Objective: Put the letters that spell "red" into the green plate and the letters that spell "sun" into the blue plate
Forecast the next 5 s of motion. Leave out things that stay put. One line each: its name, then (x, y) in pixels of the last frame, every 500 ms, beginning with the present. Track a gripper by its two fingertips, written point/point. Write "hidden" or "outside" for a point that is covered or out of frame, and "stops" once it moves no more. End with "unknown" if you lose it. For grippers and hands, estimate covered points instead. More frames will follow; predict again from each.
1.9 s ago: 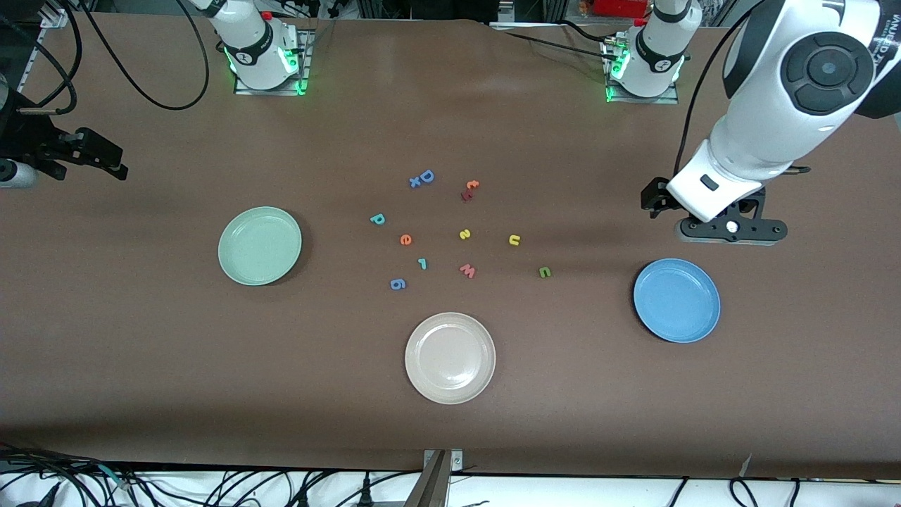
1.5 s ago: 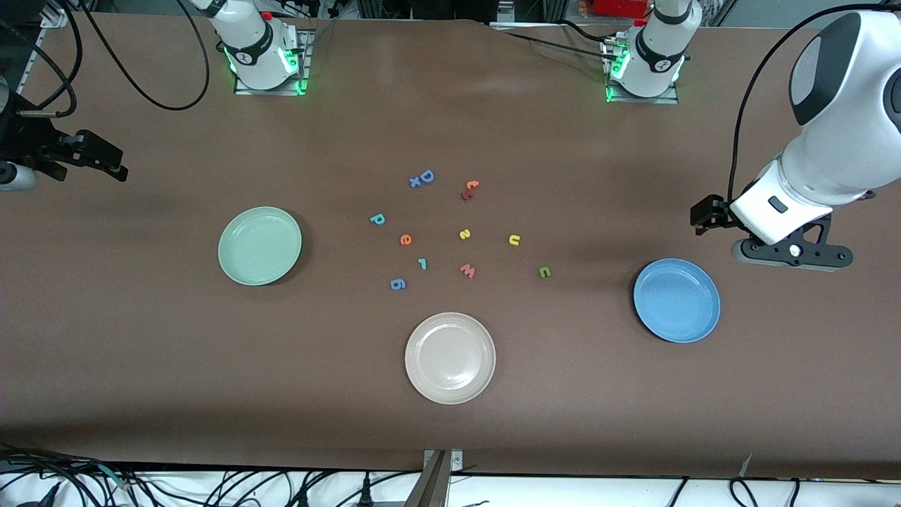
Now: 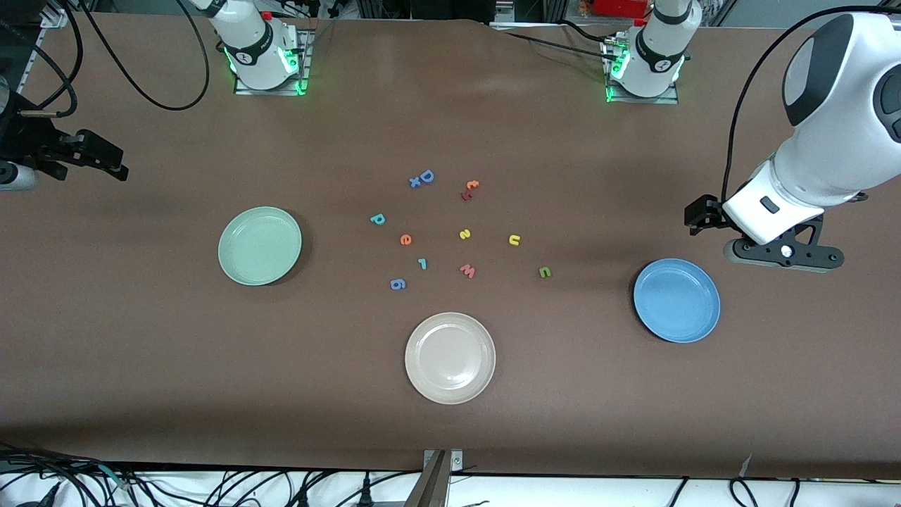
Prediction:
robot's right gripper: (68, 175)/(123, 176) (69, 175)/(125, 176) (70, 175)/(126, 175) (70, 175)/(126, 175) (70, 175)/(126, 175) (70, 175)/(126, 175) (71, 174)/(127, 174) (74, 171)/(130, 171) (74, 171)/(130, 171) (77, 168)/(132, 169) (109, 165)/(162, 163)

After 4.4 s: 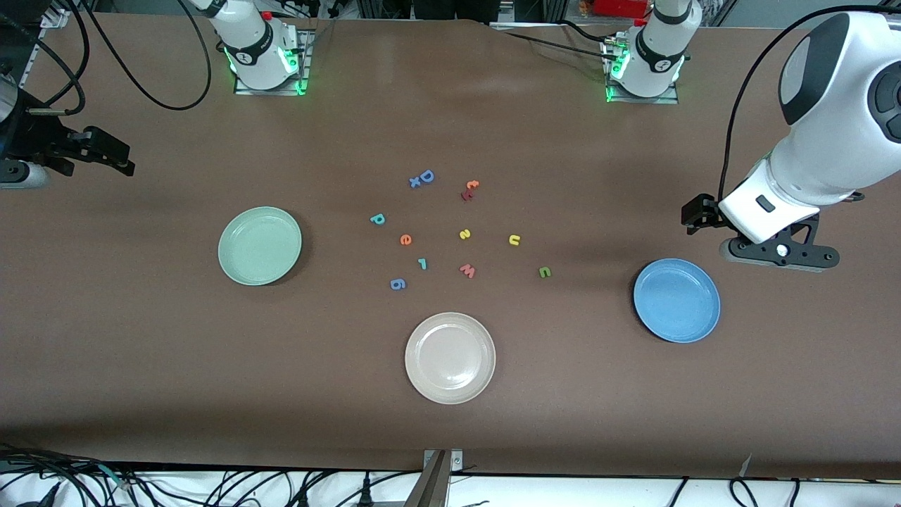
robot's left gripper: (691, 229)/(749, 235) (687, 228)/(744, 235) (672, 224)/(726, 232) (566, 225)/(615, 224) (517, 240)/(561, 235) (525, 242)/(565, 243) (539, 264)/(576, 257) (535, 273)/(565, 262) (530, 271)/(558, 262) (532, 270)/(551, 264) (537, 269)/(546, 266)
robot's right gripper: (75, 170)/(130, 171) (95, 164)/(148, 163) (222, 172)/(272, 172) (322, 213)/(365, 218) (338, 226)/(378, 232) (348, 222)/(383, 226) (357, 217)/(388, 221) (360, 218)/(389, 222) (367, 220)/(387, 223) (370, 221)/(384, 223) (321, 227)/(337, 228)

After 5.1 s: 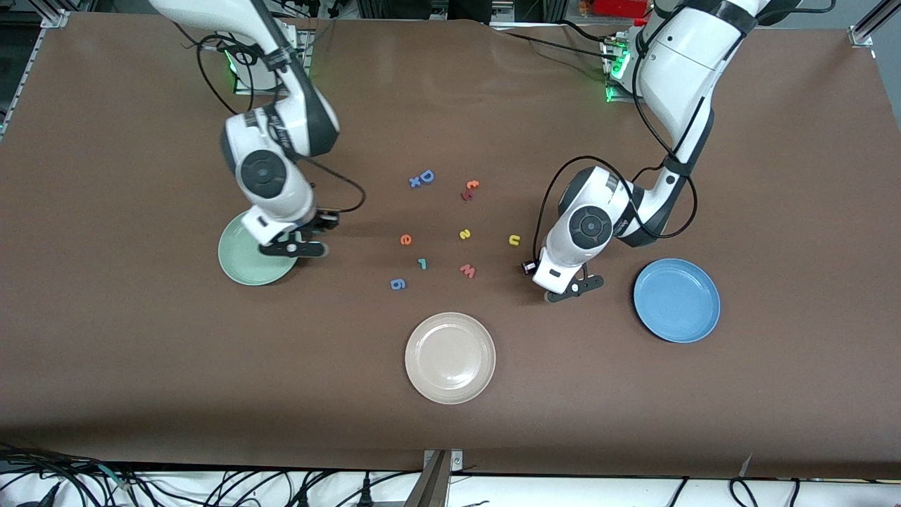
robot's left gripper: (537, 269)/(546, 266) (547, 275)/(557, 273) (610, 289)/(621, 289) (674, 296)/(685, 298) (657, 292)/(690, 300) (568, 276)/(606, 276) (528, 249)/(565, 248) (507, 240)/(543, 242) (504, 235)/(537, 237) stops
robot's right gripper: (302, 228)/(318, 229) (246, 233)/(261, 232) (240, 230)/(263, 228) (242, 238)/(280, 235) (314, 238)/(350, 240) (380, 239)/(415, 242) (390, 243)/(413, 245) (395, 242)/(413, 244) (401, 242)/(412, 243) (358, 247)/(370, 247) (294, 249)/(306, 248)

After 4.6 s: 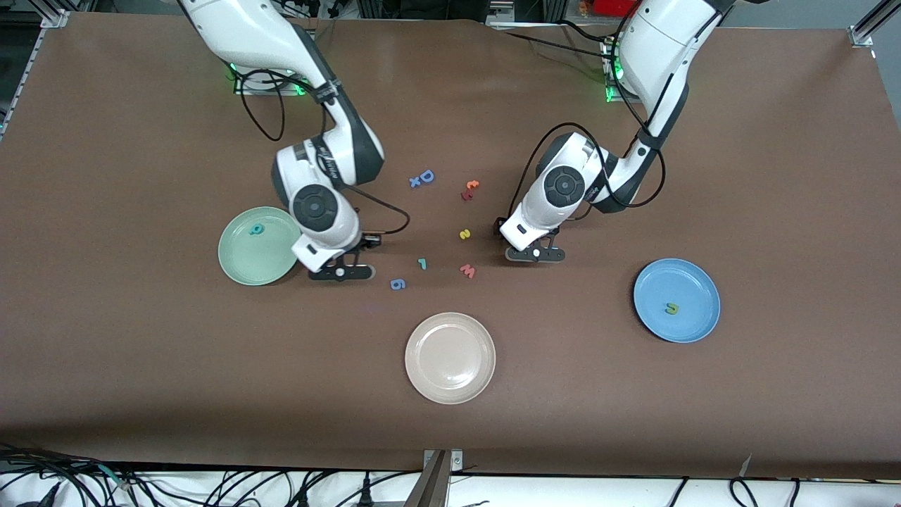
robot's left gripper: (503, 235)/(533, 237) (504, 236)/(530, 237) (506, 235)/(524, 236) (506, 236)/(523, 237) (506, 236)/(523, 237) (508, 240)/(523, 241) (509, 241)/(522, 242) (513, 245)/(525, 246) (562, 262)/(574, 264) (649, 280)/(661, 284) (655, 277)/(679, 287)
robot's right gripper: (349, 247)/(360, 247) (286, 249)/(298, 248) (249, 248)/(260, 246) (241, 251)/(265, 245) (271, 252)/(308, 248) (338, 251)/(372, 254) (390, 253)/(418, 258) (402, 259)/(427, 264) (409, 259)/(429, 262) (415, 262)/(428, 265) (417, 264)/(424, 265)

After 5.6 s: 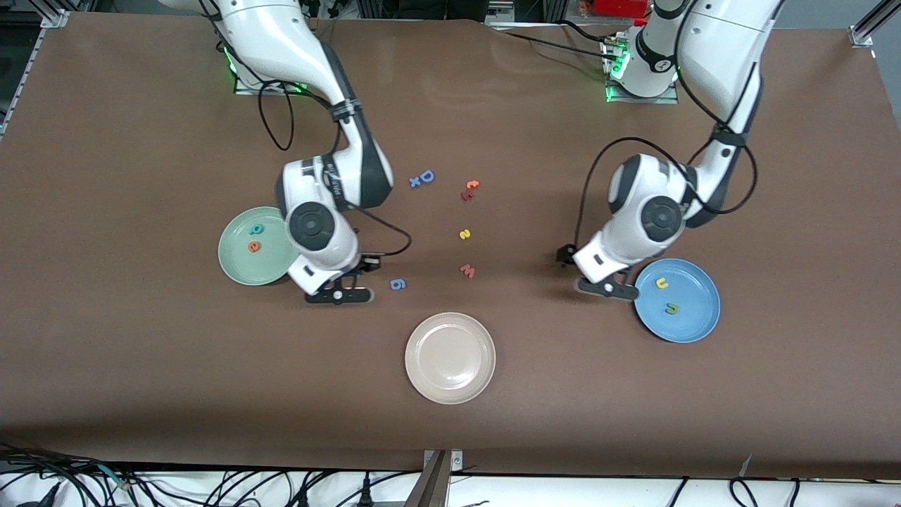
robot's left gripper: (565, 264)/(602, 271) (501, 240)/(536, 234) (476, 237)/(507, 221) (471, 250)/(498, 228) (462, 243)/(488, 222) (454, 242)/(479, 222) (455, 242)/(479, 222) (455, 240)/(478, 221) (455, 239)/(474, 224) (460, 236)/(468, 230) (486, 247)/(496, 242)
robot's right gripper: (353, 271)/(360, 271) (288, 270)/(295, 268) (260, 246)/(275, 243) (242, 249)/(280, 243) (199, 240)/(240, 233) (153, 207)/(202, 199) (126, 204)/(178, 196) (71, 185)/(127, 180) (66, 181)/(124, 179) (68, 175)/(125, 173) (71, 173)/(128, 172)

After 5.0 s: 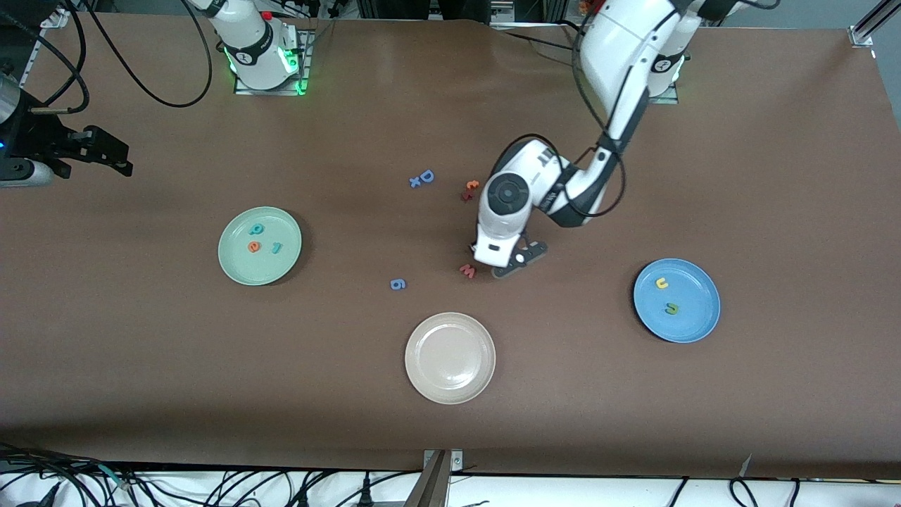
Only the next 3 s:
robot's left gripper: (490, 248)/(500, 243) (563, 264)/(574, 261) (651, 284)/(663, 285) (673, 282)/(685, 285) (659, 290)/(685, 297) (689, 271)/(736, 285) (728, 216)/(783, 235)

